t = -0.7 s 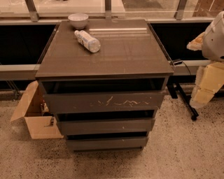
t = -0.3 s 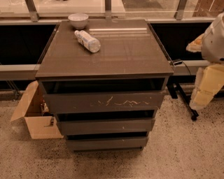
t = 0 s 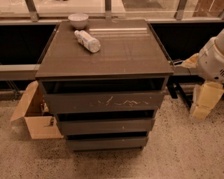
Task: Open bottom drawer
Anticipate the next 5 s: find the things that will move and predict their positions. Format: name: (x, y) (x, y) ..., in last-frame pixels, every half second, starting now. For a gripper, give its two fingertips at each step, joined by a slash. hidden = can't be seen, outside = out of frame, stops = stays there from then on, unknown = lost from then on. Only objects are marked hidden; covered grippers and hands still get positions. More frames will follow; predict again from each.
robot gripper: (176, 66)/(195, 121) (168, 93)/(183, 145) (163, 104)/(177, 153) (159, 111)/(173, 158) (149, 128)/(165, 169) (147, 132)/(162, 172) (144, 133)/(158, 170) (139, 132)/(152, 166) (133, 134)/(147, 164) (130, 136)/(143, 165) (128, 136)/(138, 165)

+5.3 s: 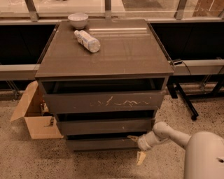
gray drawer: (107, 142) (107, 142) (107, 142) (107, 142) (107, 142) (107, 144) (107, 147) (107, 149) (107, 149) (107, 149) (108, 152)
robot gripper: (128, 136)/(138, 165) (126, 136)/(133, 164) (124, 135)/(130, 162) (122, 135)/(126, 159) (120, 135)/(123, 157) (119, 138)/(123, 159) (119, 141)/(123, 161) (118, 142)/(123, 165) (118, 142)/(125, 172) (117, 146)/(123, 175) (117, 153)/(121, 171)

